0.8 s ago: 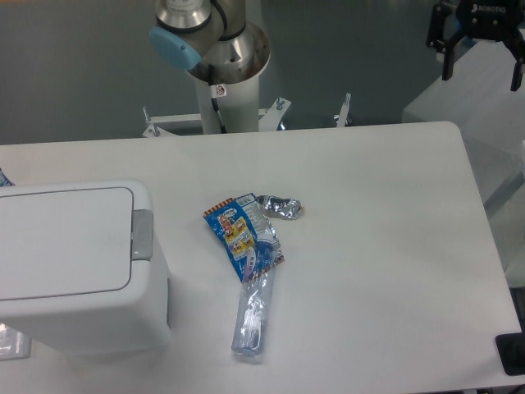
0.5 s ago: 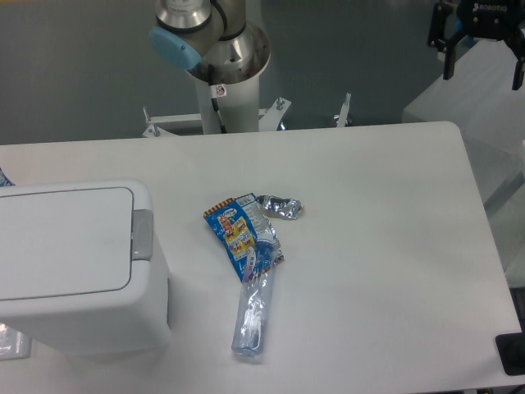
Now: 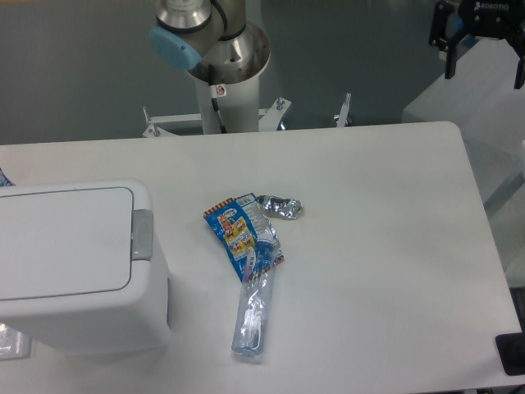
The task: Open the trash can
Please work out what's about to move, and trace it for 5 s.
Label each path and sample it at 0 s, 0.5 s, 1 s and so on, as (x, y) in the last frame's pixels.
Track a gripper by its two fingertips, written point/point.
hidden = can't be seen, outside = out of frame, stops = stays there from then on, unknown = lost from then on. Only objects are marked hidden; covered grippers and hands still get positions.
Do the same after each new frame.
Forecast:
gripper: (523, 83)/(455, 76) (523, 83)/(454, 78) (516, 96)/(443, 93) (482, 129)/(408, 128) (429, 177)/(357, 179) (380, 194)/(312, 206) (318, 213)/(253, 226) (272, 230)/(211, 241) (250, 232)/(190, 241) (236, 234)/(176, 244) (225, 235)/(165, 245)

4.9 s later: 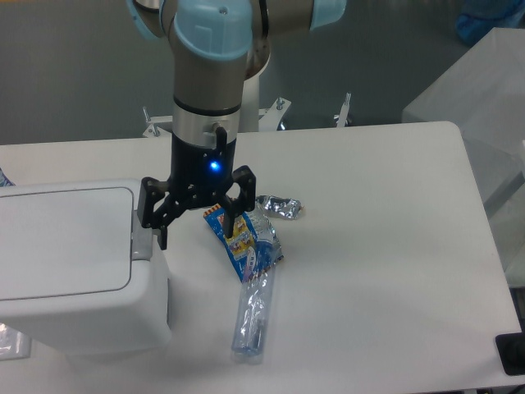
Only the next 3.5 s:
white trash can lid: (62, 242) (62, 242) (62, 242) (33, 226) (3, 209) hidden hidden hidden
gripper: (226, 235)/(165, 245) (219, 235)/(159, 245) (216, 236)/(156, 246) (216, 236)/(156, 246) (216, 237)/(156, 247) (218, 233)/(155, 243) (270, 235)/(204, 247) (346, 212)/(281, 216)

